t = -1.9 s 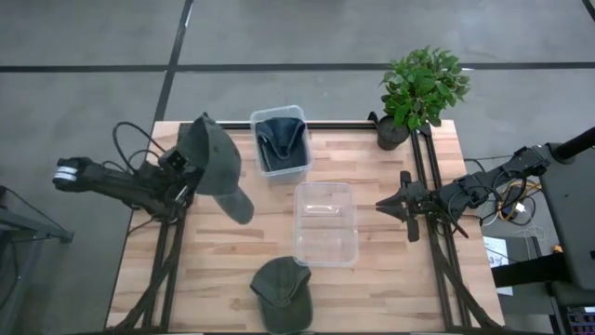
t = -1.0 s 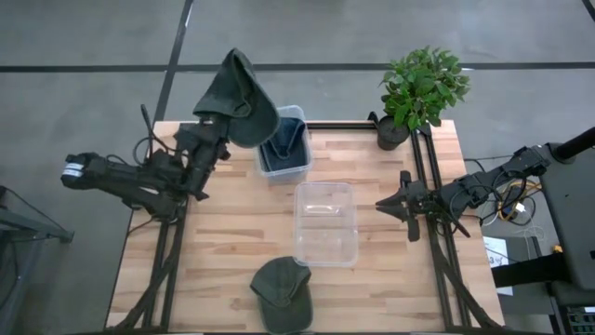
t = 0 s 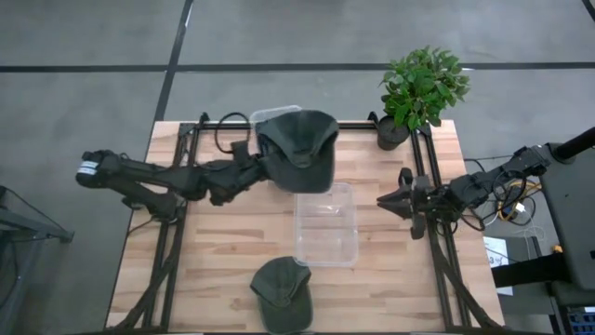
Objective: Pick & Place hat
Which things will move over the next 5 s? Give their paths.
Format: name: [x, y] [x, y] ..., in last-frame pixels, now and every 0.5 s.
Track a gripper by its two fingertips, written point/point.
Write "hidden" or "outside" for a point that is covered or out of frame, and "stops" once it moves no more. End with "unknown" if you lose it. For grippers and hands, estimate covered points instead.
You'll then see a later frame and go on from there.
dark green cap: [299, 149] [331, 152] [341, 150] [338, 148] [337, 150] [337, 151] [339, 154] [341, 157] [346, 151] [360, 153] [358, 186]
robot's left gripper: [286, 150]/[286, 150] [317, 153]/[317, 153] [317, 150]/[317, 150] [315, 151]/[315, 151] [313, 153]/[313, 153] [312, 153]/[312, 153] [315, 157]/[315, 157] [317, 161]/[317, 161] [316, 164]/[319, 166] [273, 142]/[278, 145] [235, 148]/[239, 150]
robot's right gripper: [377, 203]/[376, 201] [381, 198]/[380, 194] [371, 192]/[371, 184] [362, 188]/[365, 177] [365, 180]/[370, 170] [364, 180]/[369, 171] [359, 178]/[364, 169] [350, 175]/[354, 167] [353, 166]/[353, 166] [370, 159]/[370, 159] [375, 189]/[375, 189]

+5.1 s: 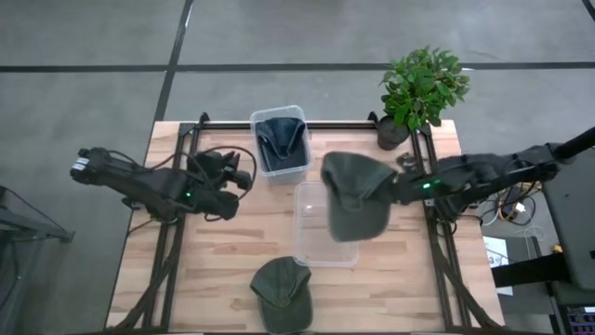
dark green cap: [358, 193] [328, 211] [319, 217] [324, 214] [324, 216] [324, 219] [325, 221] [325, 227] stops
robot's right gripper: [367, 195]/[367, 195] [335, 216]/[335, 216] [336, 219]/[336, 219] [339, 217]/[339, 217] [336, 220]/[341, 220] [338, 224]/[343, 223] [343, 229]/[348, 229] [347, 227]/[351, 226] [332, 219]/[334, 218] [334, 205]/[335, 204] [333, 208]/[334, 207]

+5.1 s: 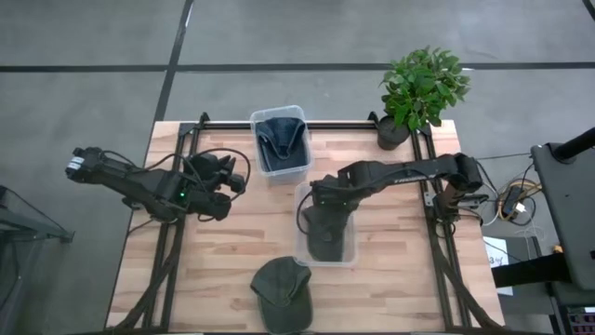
robot's left gripper: [231, 157]/[235, 158] [231, 157]/[235, 158] [231, 157]/[235, 158] [231, 157]/[235, 158] [233, 162]/[237, 164] [256, 201]/[258, 204] [248, 263]/[250, 264] [252, 296]/[256, 296] [252, 296]/[256, 296] [248, 296]/[260, 295] [250, 308]/[262, 307]
robot's right gripper: [339, 209]/[339, 208] [342, 211]/[342, 210] [345, 216]/[346, 215] [343, 217]/[343, 216] [354, 210]/[355, 208] [383, 196]/[383, 195] stops

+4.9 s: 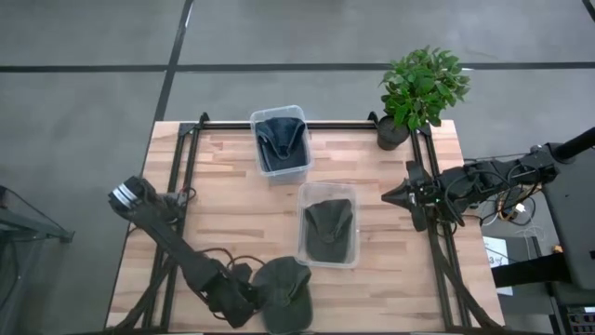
dark green cap: [283, 294] [283, 294] [282, 295] [284, 293] [249, 262] [271, 227] [293, 191] [315, 155] [312, 148] stops
robot's left gripper: [252, 308]/[264, 306] [254, 304]/[266, 303] [260, 304]/[272, 302] [265, 294]/[266, 294] [231, 265]/[231, 265] [246, 204]/[247, 204] [281, 172]/[281, 172] [290, 159]/[290, 159] [289, 154]/[289, 154] [289, 155]/[290, 155] [289, 156]/[292, 158]
robot's right gripper: [381, 199]/[381, 198] [381, 199]/[381, 197] [381, 199]/[381, 198] [381, 199]/[381, 198] [381, 199]/[381, 198] [379, 200]/[379, 198] [361, 210]/[360, 202] [345, 187]/[347, 177] [332, 178]/[335, 168] [329, 161]/[329, 160] [332, 159]/[332, 159]

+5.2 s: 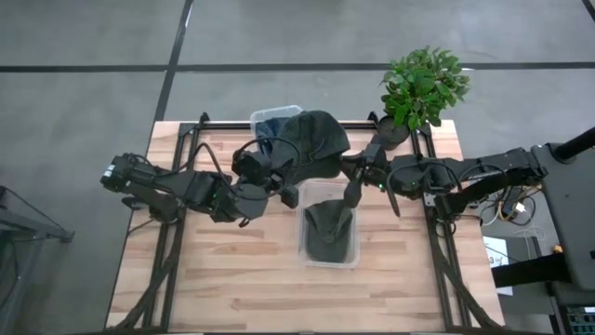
dark green cap: [311, 146] [313, 147] [323, 160] [325, 193] [326, 202] [326, 212] [326, 216] [327, 220] stops
robot's left gripper: [288, 156]/[292, 158] [276, 148]/[286, 154] [236, 141]/[247, 148] [217, 146]/[229, 151] [216, 153]/[227, 158] [214, 154]/[226, 159] [215, 157]/[226, 162] [215, 157]/[226, 163] [216, 157]/[227, 163] [219, 158]/[230, 163] [225, 159]/[235, 165]
robot's right gripper: [332, 159]/[332, 159] [333, 157]/[333, 157] [344, 169]/[344, 169] [348, 199]/[348, 199] [352, 214]/[352, 214] [347, 222]/[347, 222] [346, 224]/[349, 224] [350, 232]/[353, 232] [351, 230]/[353, 230] [355, 211]/[357, 210] [353, 206]/[354, 205]

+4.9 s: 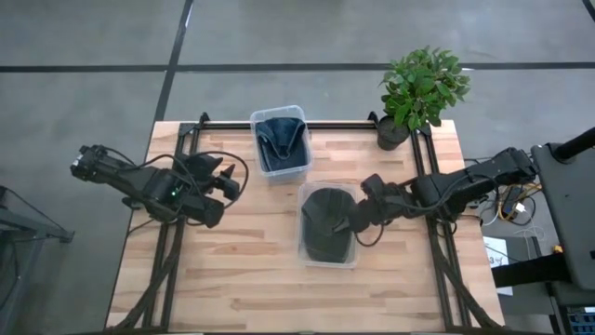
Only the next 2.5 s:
robot's left gripper: [223, 159]/[234, 165] [229, 162]/[240, 167] [231, 164]/[242, 169] [227, 161]/[238, 166] [226, 160]/[236, 166] [256, 182]/[260, 189]
robot's right gripper: [354, 207]/[355, 207] [350, 211]/[351, 210] [346, 211]/[347, 210] [367, 193]/[368, 192] [383, 195]/[384, 194] [394, 196]/[394, 195]

